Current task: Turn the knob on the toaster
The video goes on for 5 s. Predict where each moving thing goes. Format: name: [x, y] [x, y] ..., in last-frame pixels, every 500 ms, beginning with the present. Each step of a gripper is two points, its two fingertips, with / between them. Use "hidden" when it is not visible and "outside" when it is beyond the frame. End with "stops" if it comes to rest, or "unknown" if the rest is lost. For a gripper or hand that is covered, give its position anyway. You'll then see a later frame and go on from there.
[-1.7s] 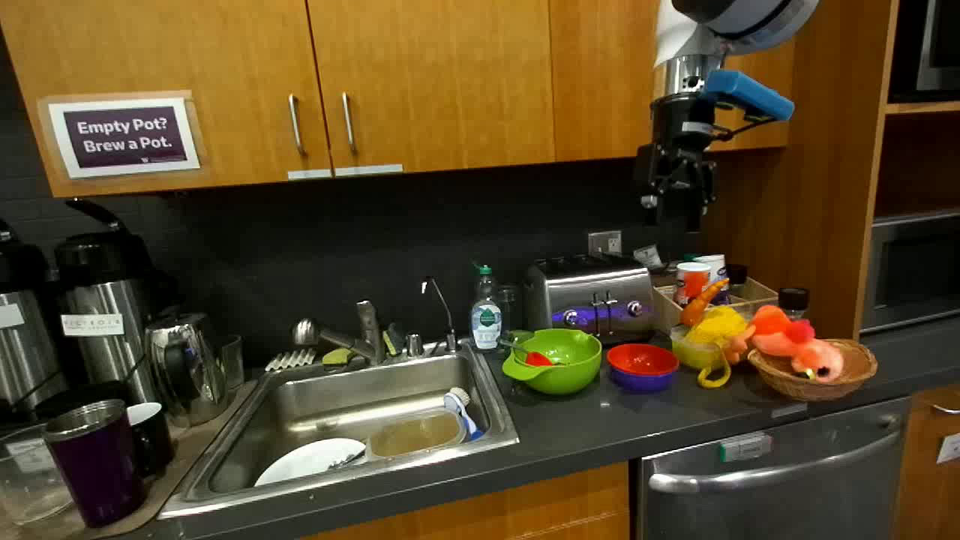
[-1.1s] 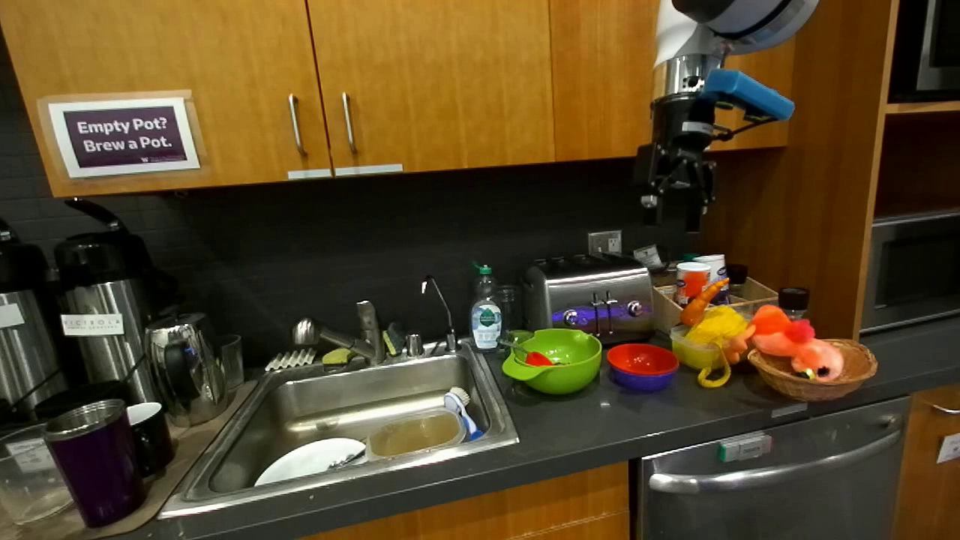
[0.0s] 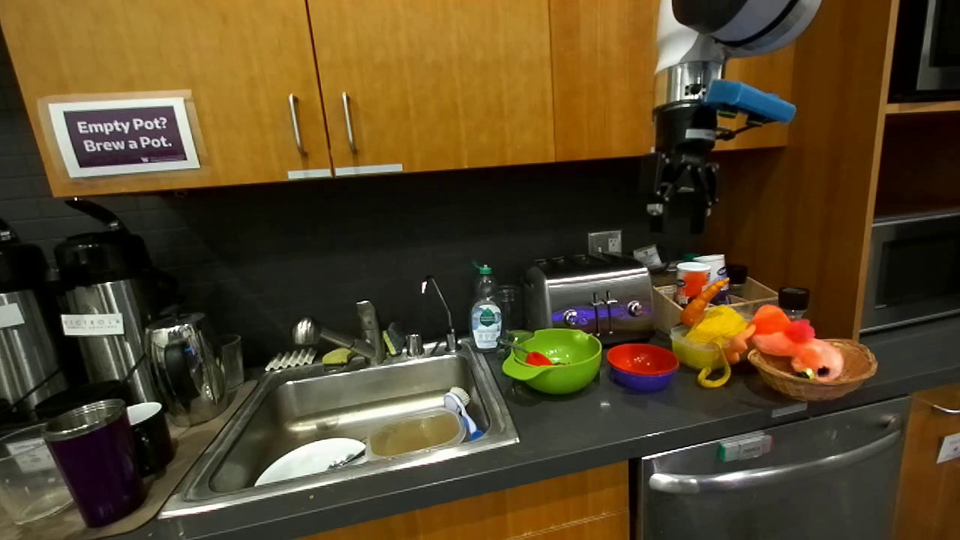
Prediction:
robot gripper: [657, 231]/[698, 234] [659, 244]/[702, 246] [664, 250]/[708, 252] [665, 251]/[710, 253] [657, 253]/[700, 254] [643, 263]/[685, 263] [636, 274]/[675, 274] [631, 279]/[670, 279] [626, 279]/[663, 280] [620, 279]/[656, 281] [619, 279]/[655, 282]

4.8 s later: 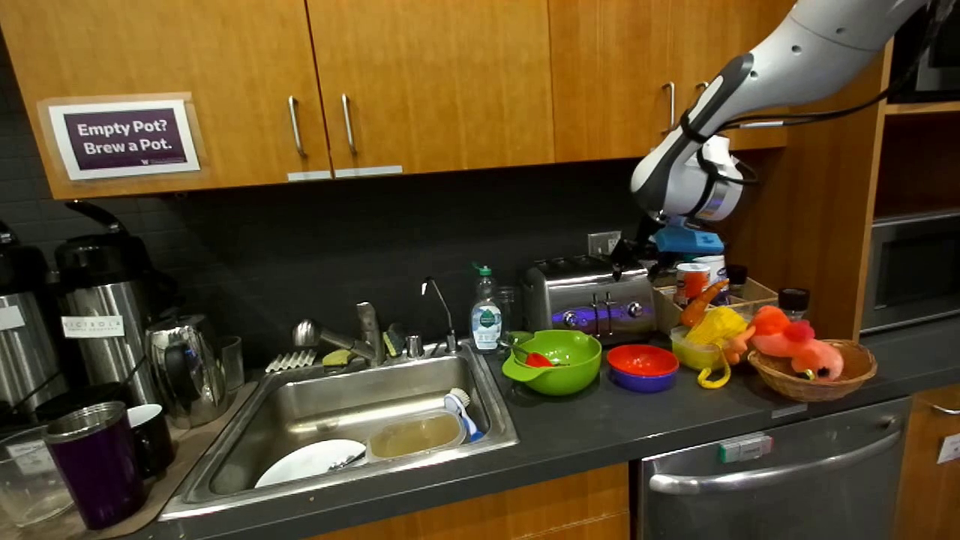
robot gripper: [617, 279]/[653, 282] [623, 278]/[658, 283] [629, 278]/[663, 285] [623, 280]/[656, 286] [616, 283]/[648, 289] [617, 284]/[649, 290] [619, 290]/[651, 296] [622, 296]/[655, 302] [626, 302]/[657, 308] stops

